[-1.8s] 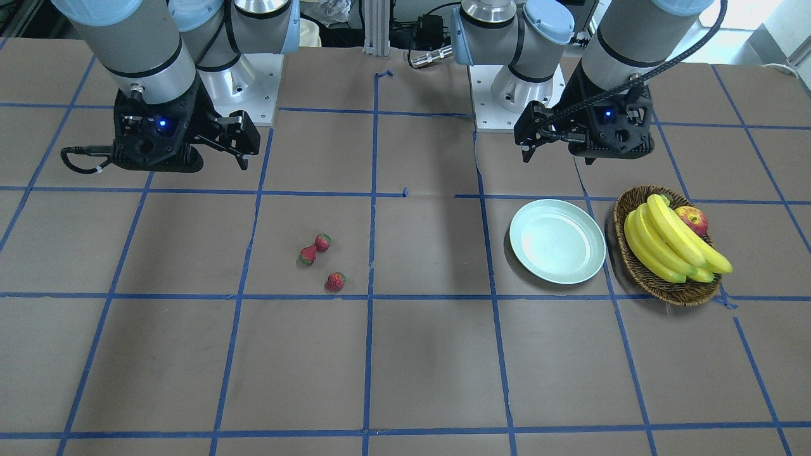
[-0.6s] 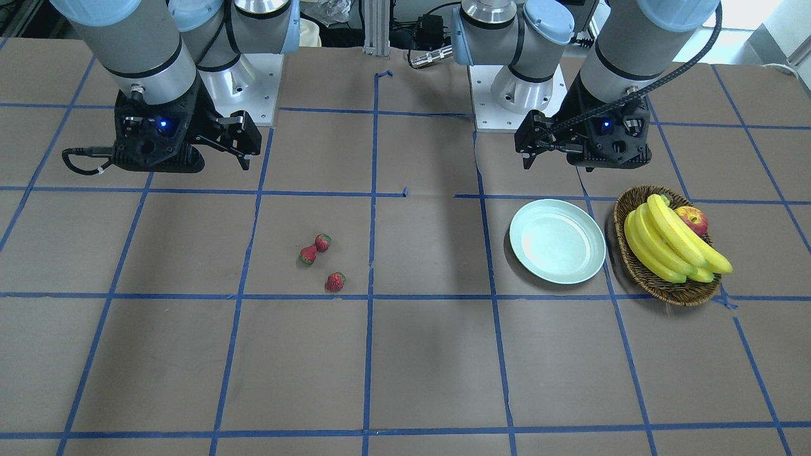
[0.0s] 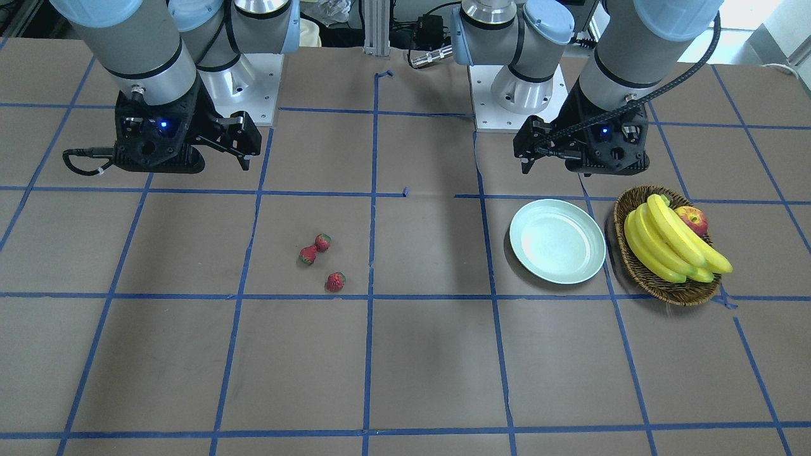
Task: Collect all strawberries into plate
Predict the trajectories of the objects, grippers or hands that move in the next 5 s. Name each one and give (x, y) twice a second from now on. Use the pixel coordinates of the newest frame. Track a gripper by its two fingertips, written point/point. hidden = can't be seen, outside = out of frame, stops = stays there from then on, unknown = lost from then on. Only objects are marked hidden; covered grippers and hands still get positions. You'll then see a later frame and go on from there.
robot's left gripper: (582, 172)/(526, 170) (581, 173)/(525, 171) (581, 174)/(525, 171) (581, 174)/(525, 172) (575, 183)/(521, 181) (573, 191)/(520, 189) (572, 194)/(519, 192) (571, 197)/(518, 195) stops
robot's right gripper: (245, 166)/(182, 164) (247, 165)/(184, 166) (249, 167)/(186, 170) (261, 178)/(200, 182) (304, 223)/(247, 224) (329, 259)/(278, 254) (348, 275)/(302, 268) (351, 279)/(307, 272) (350, 278)/(311, 273) (347, 279)/(319, 276) (342, 282)/(325, 281)

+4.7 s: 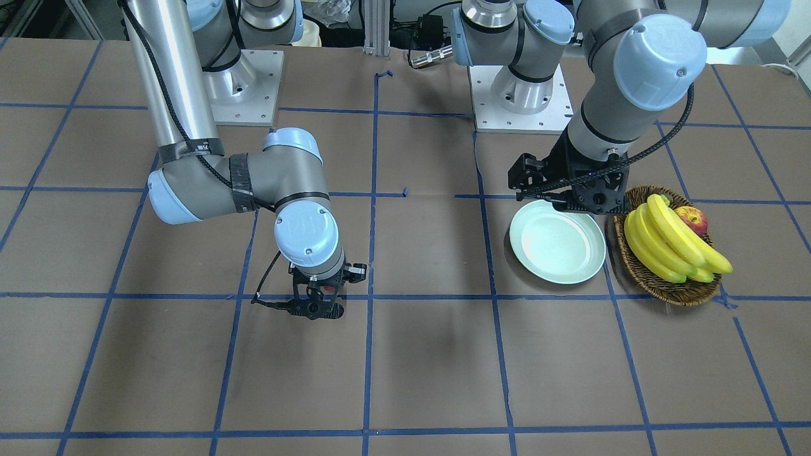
robot's left gripper: (572, 200)/(520, 197) (576, 201)/(523, 197) (599, 204)/(544, 200) (601, 206)/(548, 203) (599, 206)/(546, 203) stops
robot's right gripper: (341, 280)/(326, 278) (346, 283)/(329, 282) (383, 265)/(366, 265) (404, 253)/(388, 255) (414, 248)/(389, 252) (409, 245)/(365, 252) (352, 250)/(303, 253) (333, 249)/(287, 243) (327, 246)/(284, 238) (323, 253)/(285, 245) (310, 254)/(295, 251)

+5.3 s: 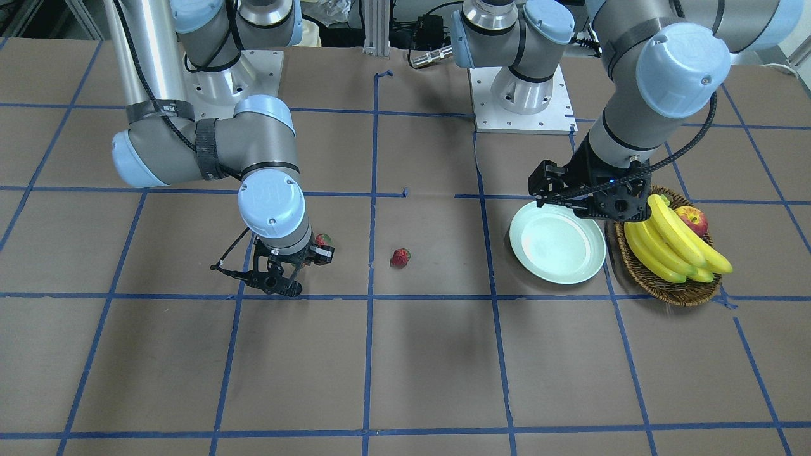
robot's left gripper: (593, 206)/(540, 203) (593, 206)/(540, 202) (593, 205)/(540, 203) (592, 205)/(539, 202) (588, 204)/(536, 201) (580, 203)/(530, 200) (581, 204)/(531, 201) (583, 207)/(533, 204) (581, 208)/(530, 205) stops
robot's right gripper: (308, 260)/(293, 256) (331, 268)/(314, 265) (395, 261)/(378, 261) (430, 260)/(414, 261) (437, 259)/(421, 261) (437, 256)/(419, 258) (449, 246)/(406, 253) (406, 241)/(358, 248) (346, 242)/(298, 246) (333, 234)/(289, 238) (342, 234)/(299, 238)

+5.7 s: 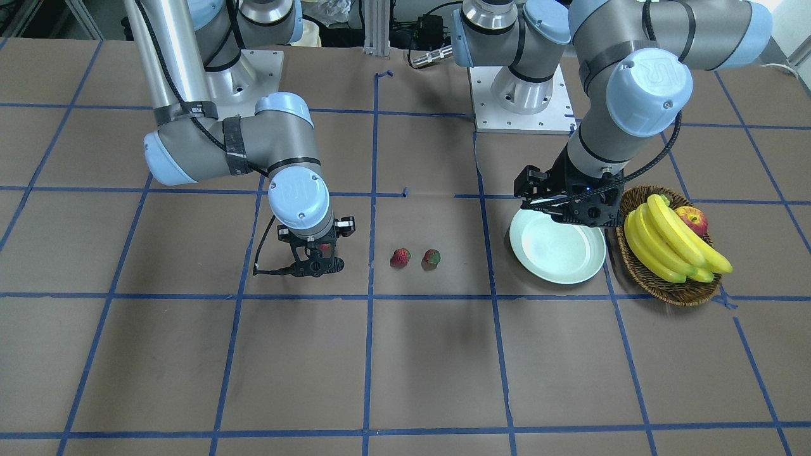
red strawberry: (322, 242) (325, 251) hidden hidden hidden hidden hidden hidden hidden (411, 295) (411, 295)
robot's left gripper: (576, 208)/(526, 204) (577, 209)/(526, 204) (577, 209)/(526, 204) (576, 209)/(526, 205) (575, 209)/(525, 206) (574, 209)/(524, 206) (574, 209)/(524, 205) (576, 210)/(526, 206) (588, 208)/(535, 206) (591, 214)/(537, 213) (565, 225)/(512, 225)
robot's right gripper: (334, 236)/(309, 239) (330, 240)/(315, 242) (344, 255)/(327, 257) (389, 262)/(374, 265) (413, 263)/(399, 266) (422, 259)/(407, 263) (429, 256)/(405, 263) (436, 251)/(394, 265) (415, 241)/(367, 255) (345, 225)/(288, 233) (278, 199)/(216, 205)

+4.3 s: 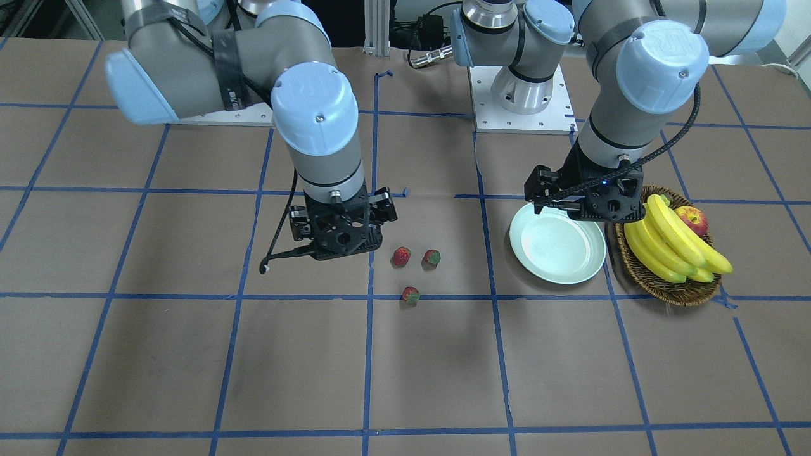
robot's left gripper: (592, 211)/(538, 210) (582, 221)/(528, 221) (535, 231)/(484, 231) (487, 245)/(440, 246) (464, 254)/(420, 255) (454, 258)/(415, 258) (445, 258)/(419, 258) (441, 257)/(427, 257) (485, 246)/(469, 246) (573, 237)/(556, 235) (581, 232)/(566, 230)
robot's right gripper: (375, 231)/(321, 241) (297, 207)/(236, 213) (249, 181)/(184, 187) (227, 168)/(161, 173) (219, 170)/(153, 173) stops

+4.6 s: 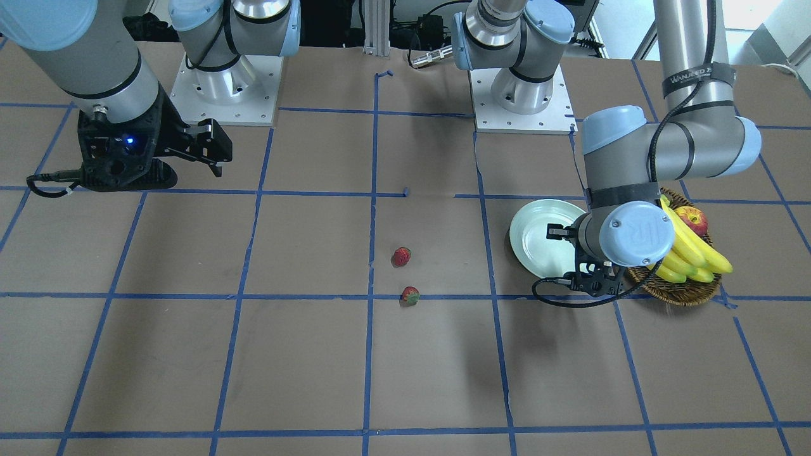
robot's left gripper: (580, 235)/(564, 233) (580, 233)/(564, 232) (591, 241)/(556, 238) (573, 257)/(526, 254) (511, 280)/(465, 282) (458, 292)/(414, 296) (430, 292)/(390, 297) (422, 291)/(393, 294) (420, 292)/(406, 293) (458, 269)/(443, 269) (531, 244)/(515, 242)

